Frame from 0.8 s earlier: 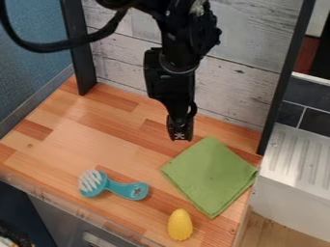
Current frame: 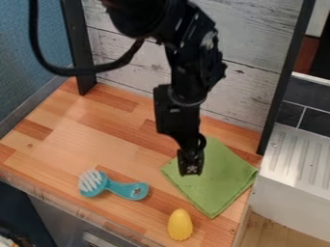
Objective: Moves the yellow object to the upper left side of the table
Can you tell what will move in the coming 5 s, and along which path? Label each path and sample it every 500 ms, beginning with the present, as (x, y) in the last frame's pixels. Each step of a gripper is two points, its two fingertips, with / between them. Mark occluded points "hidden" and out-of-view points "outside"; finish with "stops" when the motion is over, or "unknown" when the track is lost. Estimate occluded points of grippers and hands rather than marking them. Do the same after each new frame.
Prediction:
yellow toy corn: (180, 225) (180, 225) (180, 225) (181, 226) (181, 222) (170, 199) (138, 137) (112, 111) (92, 101) (97, 108) (100, 109)
black robot gripper: (191, 174)/(185, 159) (193, 202)/(188, 184) (195, 229)/(192, 208) (189, 238)/(185, 217) (184, 238)/(179, 218) (173, 214)/(166, 195) (142, 150)/(133, 134) (114, 121)/(102, 108) (95, 109)/(82, 97) (100, 116)/(87, 105) (105, 120)/(87, 106)

